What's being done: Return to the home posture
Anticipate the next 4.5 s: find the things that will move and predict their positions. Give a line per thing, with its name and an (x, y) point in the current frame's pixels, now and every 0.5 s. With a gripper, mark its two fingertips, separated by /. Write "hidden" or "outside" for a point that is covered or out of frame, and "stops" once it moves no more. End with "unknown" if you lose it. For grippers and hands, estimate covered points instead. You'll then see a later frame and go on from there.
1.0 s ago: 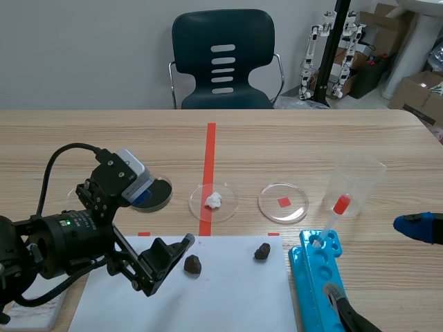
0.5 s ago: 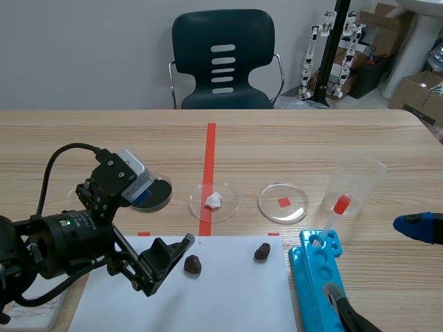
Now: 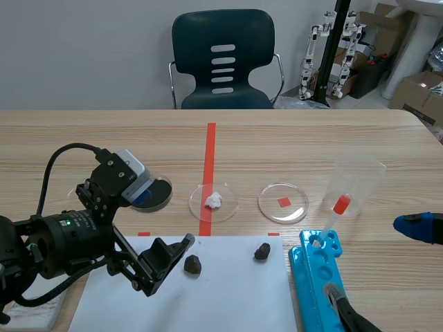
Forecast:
robot's left gripper: (150, 200)/(187, 235) (147, 195)/(185, 230) (38, 178)/(86, 213) (28, 161)/(78, 231) (36, 172)/(84, 249) stops

